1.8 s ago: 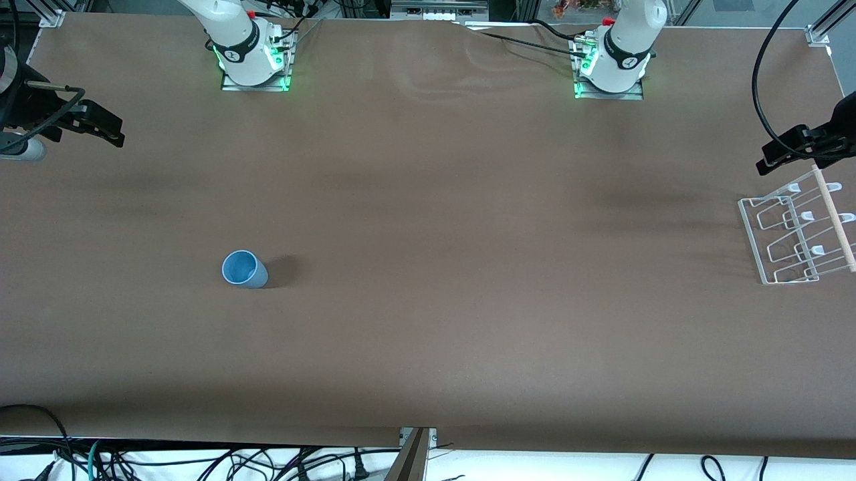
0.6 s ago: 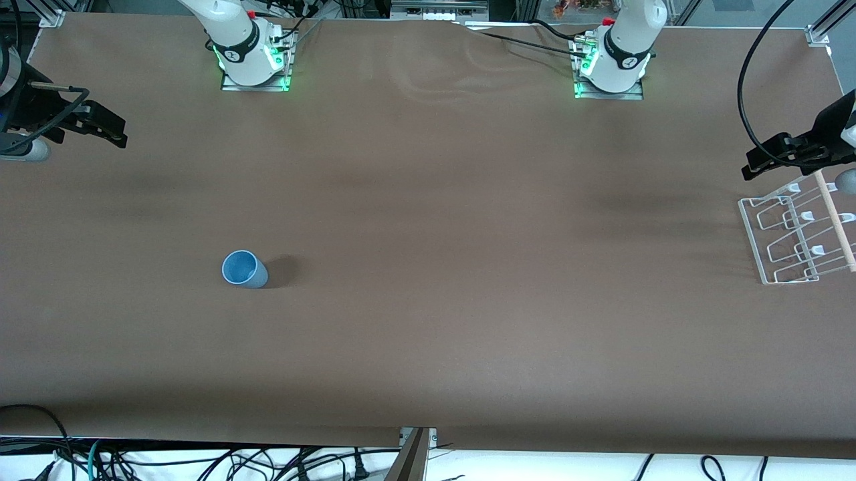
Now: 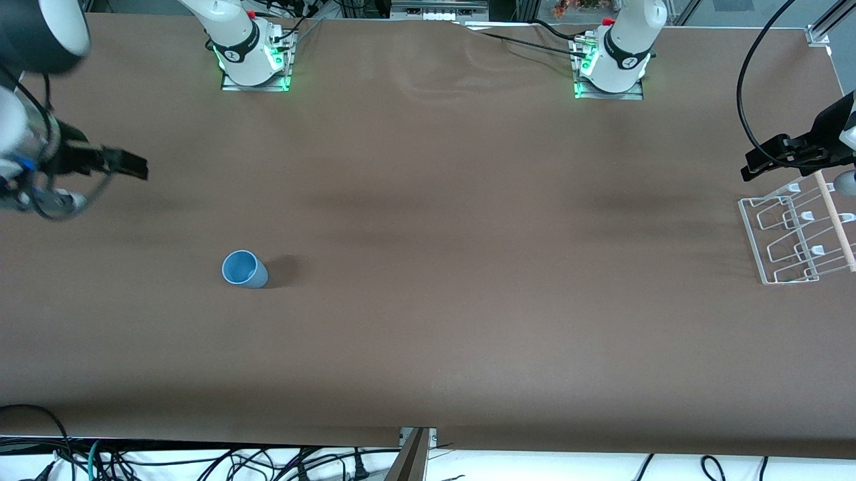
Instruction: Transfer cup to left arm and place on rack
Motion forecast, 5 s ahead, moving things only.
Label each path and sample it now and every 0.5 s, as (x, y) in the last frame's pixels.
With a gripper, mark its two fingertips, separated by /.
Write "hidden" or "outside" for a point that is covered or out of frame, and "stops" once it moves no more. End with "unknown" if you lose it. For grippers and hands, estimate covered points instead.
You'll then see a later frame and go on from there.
blue plastic cup: (245, 270) (245, 270) (245, 270) (245, 270) (245, 270) (244, 268) (271, 257) (329, 238) (386, 219) (430, 213) (474, 208)
robot's left gripper: (745, 176)/(798, 171) (745, 176)/(798, 171) (744, 176)/(798, 171) (744, 176)/(797, 171) (744, 176)/(797, 171) (744, 176)/(797, 171) (744, 176)/(797, 171) (743, 176)/(796, 171) (742, 176)/(795, 171) (705, 182)/(757, 182) (609, 201)/(652, 219)
robot's right gripper: (90, 169)/(143, 174) (134, 231)/(180, 234) (176, 263)/(216, 263) (204, 269)/(241, 268) (212, 267)/(248, 267) (219, 268)/(241, 267) (232, 267)/(234, 267) (297, 247)/(298, 247) (375, 224)/(376, 223) (433, 216)/(434, 216) (480, 215)/(481, 215)

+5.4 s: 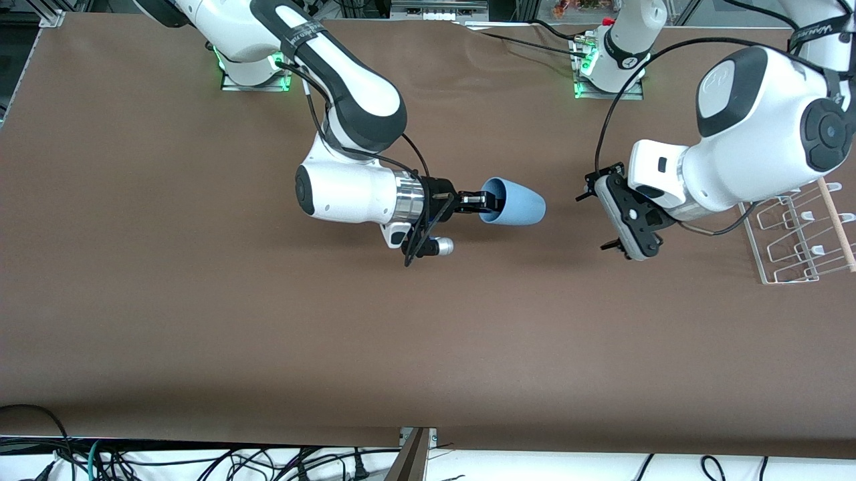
blue plastic cup: (512, 203) (513, 204) (513, 205) (513, 206) (511, 208) (513, 206) (511, 209) (508, 213) (520, 217) (578, 227) (686, 221)
robot's left gripper: (580, 200)/(602, 245) (552, 205)/(562, 251) (550, 204)/(558, 251) (545, 189)/(547, 236) (540, 187)/(542, 234) (535, 191)/(540, 238) (528, 199)/(533, 246) (519, 206)/(523, 239) (527, 211)/(532, 243) (594, 219)/(604, 252) (710, 205)/(729, 234)
robot's right gripper: (503, 206)/(504, 206) (508, 204)/(509, 204) (508, 205)/(510, 204) (501, 214)/(503, 214) (502, 214)/(504, 214) (504, 212)/(505, 212) (502, 214)/(504, 214) (499, 219)/(500, 218) (499, 216)/(507, 214) (482, 221)/(512, 211) (433, 234)/(467, 221)

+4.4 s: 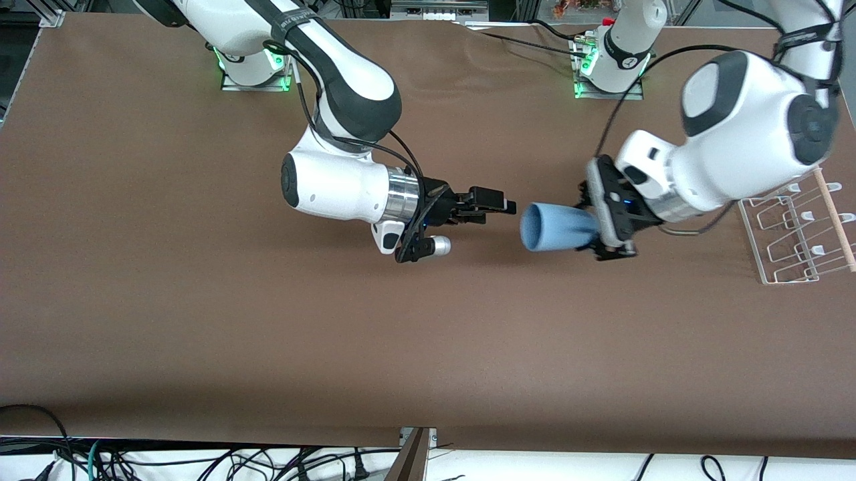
blue plastic cup: (556, 228) (664, 222) (765, 216) hidden hidden hidden hidden hidden (793, 199) (787, 198) (779, 197)
robot's left gripper: (569, 214)/(577, 248) (687, 208)/(704, 238) (789, 190)/(811, 218) (838, 159)/outside (854, 142)/outside outside (855, 161)/outside (849, 168)/(855, 196) (845, 172)/(850, 199) (851, 163)/outside (807, 156)/(841, 191)
robot's right gripper: (487, 219)/(514, 210) (445, 233)/(478, 221) (376, 248)/(414, 233) (271, 252)/(316, 238) (133, 208)/(189, 203) (59, 161)/(117, 165) (51, 155)/(111, 158) stops

